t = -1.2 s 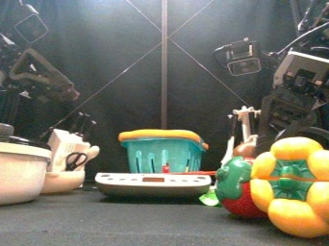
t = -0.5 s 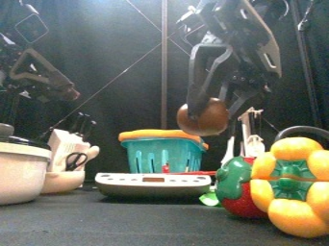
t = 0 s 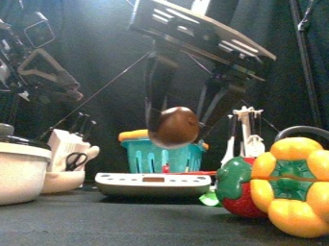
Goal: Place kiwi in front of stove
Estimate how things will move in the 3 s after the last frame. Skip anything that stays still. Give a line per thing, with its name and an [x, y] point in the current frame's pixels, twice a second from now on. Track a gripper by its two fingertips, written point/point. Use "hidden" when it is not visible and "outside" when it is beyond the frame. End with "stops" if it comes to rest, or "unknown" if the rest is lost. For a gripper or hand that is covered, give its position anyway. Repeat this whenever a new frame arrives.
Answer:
brown toy kiwi: [174, 127] [171, 145] [169, 163] [166, 175] [164, 185] [159, 185] [155, 184]
red toy strawberry: [244, 187] [244, 187] [244, 187] [248, 187] [253, 187] stops
left gripper: [81, 97]/[79, 86] [81, 93]/[78, 81] [80, 88]/[78, 76] [78, 87]/[76, 73] [76, 86]/[75, 71] [77, 85]/[72, 68] [78, 85]/[68, 65]
right gripper: [153, 137]/[200, 141] [146, 155]/[197, 159] [140, 173]/[194, 177] [129, 186]/[193, 192] [116, 197]/[193, 205] [112, 191]/[189, 201] [104, 184]/[184, 197]

